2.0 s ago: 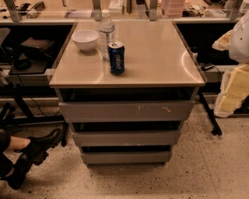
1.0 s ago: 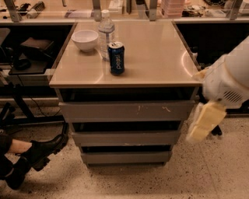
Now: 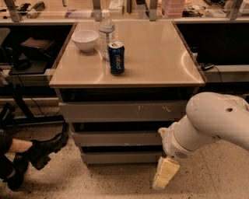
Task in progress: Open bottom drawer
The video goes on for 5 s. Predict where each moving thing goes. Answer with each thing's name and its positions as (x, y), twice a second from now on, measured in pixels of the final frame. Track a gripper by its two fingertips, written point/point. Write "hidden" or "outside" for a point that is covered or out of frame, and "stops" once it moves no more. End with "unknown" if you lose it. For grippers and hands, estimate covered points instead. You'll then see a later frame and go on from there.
robot gripper with yellow fingers: (156, 188)/(159, 130) (154, 189)/(158, 131) (139, 196)/(143, 140) (129, 197)/(129, 157) (118, 197)/(125, 158) (116, 193)/(124, 157) (123, 186)/(134, 154) (134, 179)/(148, 150) (137, 177)/(152, 149) (139, 183)/(149, 154) (140, 186)/(147, 155)

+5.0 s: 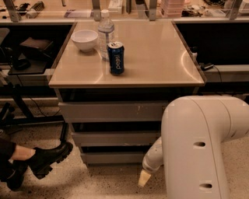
robot gripper with yellow fingers: (140, 186)/(147, 155) (135, 184)/(144, 154) (123, 181)/(137, 150) (121, 179)/(135, 149) (120, 176)/(136, 149) (124, 168)/(138, 145) (125, 166)/(139, 144) (127, 161)/(133, 151) (129, 159)/(131, 154) (129, 160)/(132, 155) (131, 164)/(134, 158)

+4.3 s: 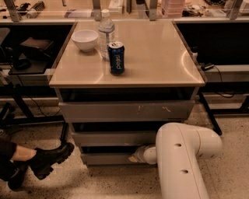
gray drawer: (126, 155) (126, 157) (126, 159) (127, 160) (127, 161) (127, 162) (127, 164) (127, 165) (127, 166) (127, 168) (127, 169)
robot gripper with yellow fingers: (129, 159)/(131, 155) (130, 162)/(133, 157) (131, 166)/(135, 159) (132, 169)/(136, 161) (133, 171)/(137, 163) (133, 173)/(138, 165) (134, 176)/(139, 167) (134, 178)/(139, 169) (134, 181)/(139, 173) (134, 186)/(139, 177) (134, 188)/(139, 178)

